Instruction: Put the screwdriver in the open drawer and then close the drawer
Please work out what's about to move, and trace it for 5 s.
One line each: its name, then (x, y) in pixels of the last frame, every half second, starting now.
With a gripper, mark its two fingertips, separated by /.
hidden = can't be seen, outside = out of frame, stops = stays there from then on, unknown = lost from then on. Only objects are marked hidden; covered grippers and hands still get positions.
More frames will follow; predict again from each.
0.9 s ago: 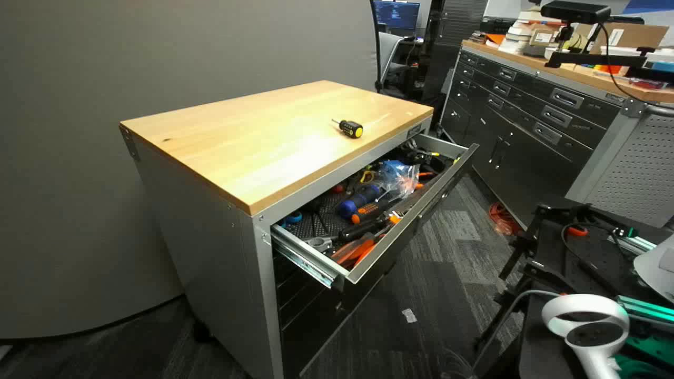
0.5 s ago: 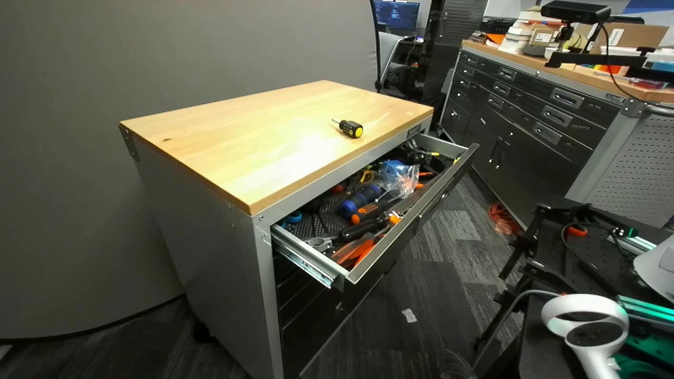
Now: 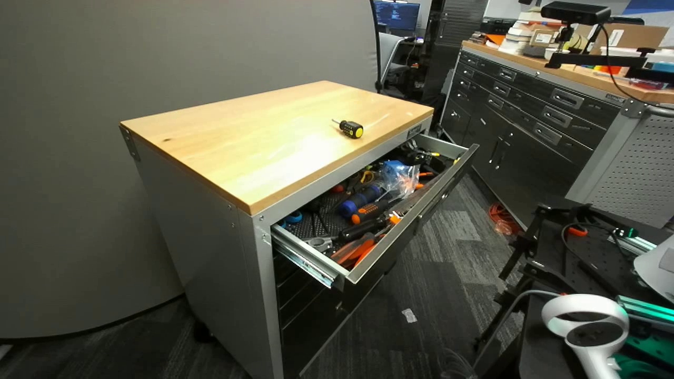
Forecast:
black and yellow stubby screwdriver: (349, 128) (349, 128) (349, 128) (352, 128) (357, 127) (362, 126) (399, 131) (422, 152) (420, 183) stops
gripper: (523, 3)/outside (473, 32)/(452, 39) (414, 72)/(391, 82) (378, 110)/(355, 121) (362, 122)/(342, 131) (359, 129)/(349, 133) (410, 124)/(401, 129) (430, 144)/(415, 156) (479, 150)/(470, 171) (486, 178)/(483, 190) (451, 192)/(451, 192)

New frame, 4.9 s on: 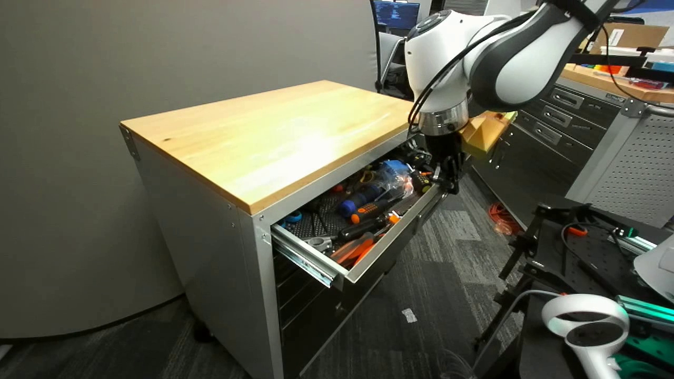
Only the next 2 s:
black and yellow stubby screwdriver: (418, 182) (399, 176) (388, 172) hidden hidden
black metal tool drawer: (377, 208) (365, 205) (353, 202) (345, 199) (342, 198)
gripper: (453, 192)/(453, 192) (434, 189)/(434, 189) (406, 181)/(406, 181) (381, 180)/(380, 180) (387, 160)/(375, 168)

